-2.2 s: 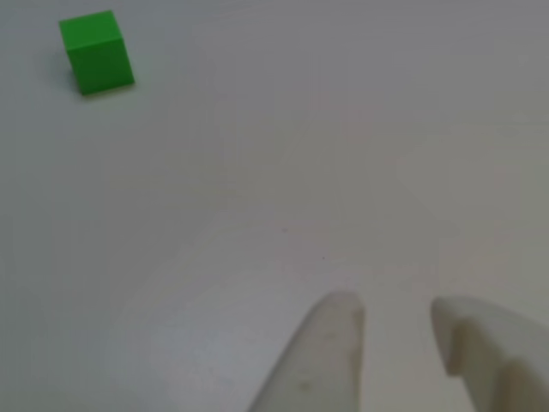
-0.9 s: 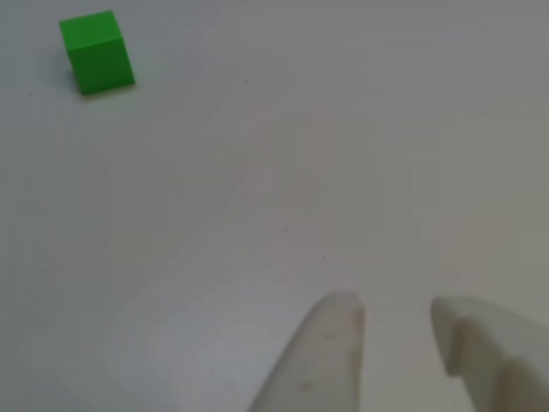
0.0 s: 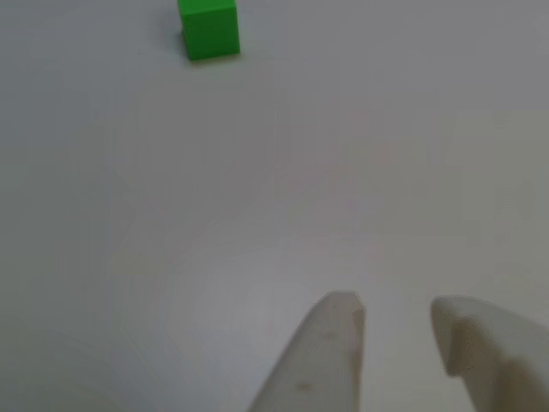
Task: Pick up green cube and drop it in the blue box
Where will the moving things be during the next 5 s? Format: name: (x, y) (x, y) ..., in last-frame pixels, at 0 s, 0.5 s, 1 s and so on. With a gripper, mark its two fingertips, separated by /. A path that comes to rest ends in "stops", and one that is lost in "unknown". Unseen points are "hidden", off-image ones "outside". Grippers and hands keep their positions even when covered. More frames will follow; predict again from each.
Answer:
green cube: (208, 21) (246, 104) (306, 159) (322, 226) (325, 269) (330, 305) (343, 325) (359, 326) (413, 306) (480, 298) (513, 283)
white gripper: (345, 294)/(441, 300) (345, 294)/(464, 300) (345, 294)/(547, 297) stops

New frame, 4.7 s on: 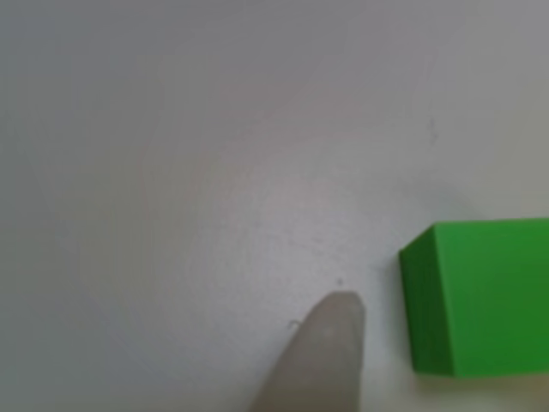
green cube: (498, 299) (523, 273) (503, 289) (485, 318) (494, 318) (495, 346) (495, 341) (484, 340) (476, 339) (472, 339) (469, 339)
white gripper: (345, 294)/(547, 300) (345, 294)/(547, 300) (345, 294)/(547, 300) (345, 294)/(547, 300) (345, 294)/(547, 300) (345, 294)/(547, 297) (345, 294)/(547, 296) (345, 294)/(547, 294) (345, 294)/(546, 294) (345, 294)/(540, 294) (345, 294)/(533, 294)

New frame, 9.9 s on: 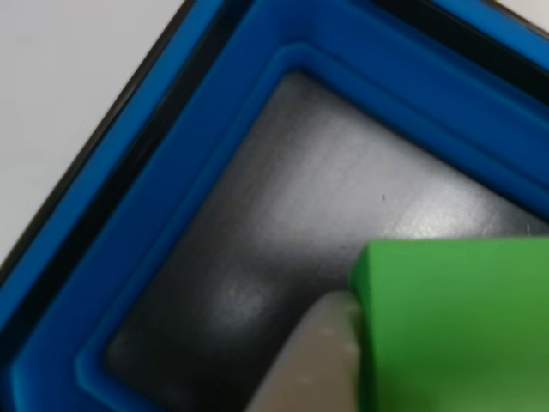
green cube: (468, 339) (469, 339) (420, 377) (378, 391) (364, 311) (349, 231) (407, 229) (466, 227) hidden hidden hidden

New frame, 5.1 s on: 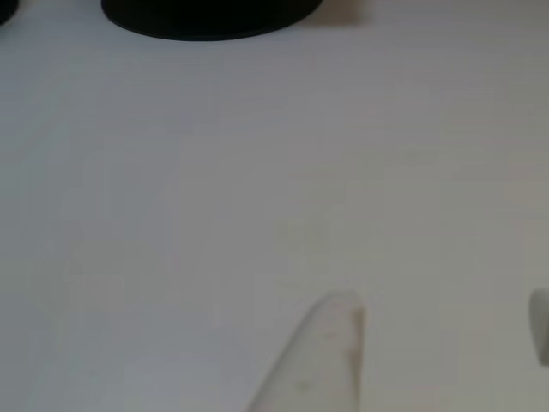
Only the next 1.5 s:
white gripper: (345, 294)/(539, 293) (345, 294)/(539, 293) (345, 294)/(495, 296) (345, 294)/(451, 300)

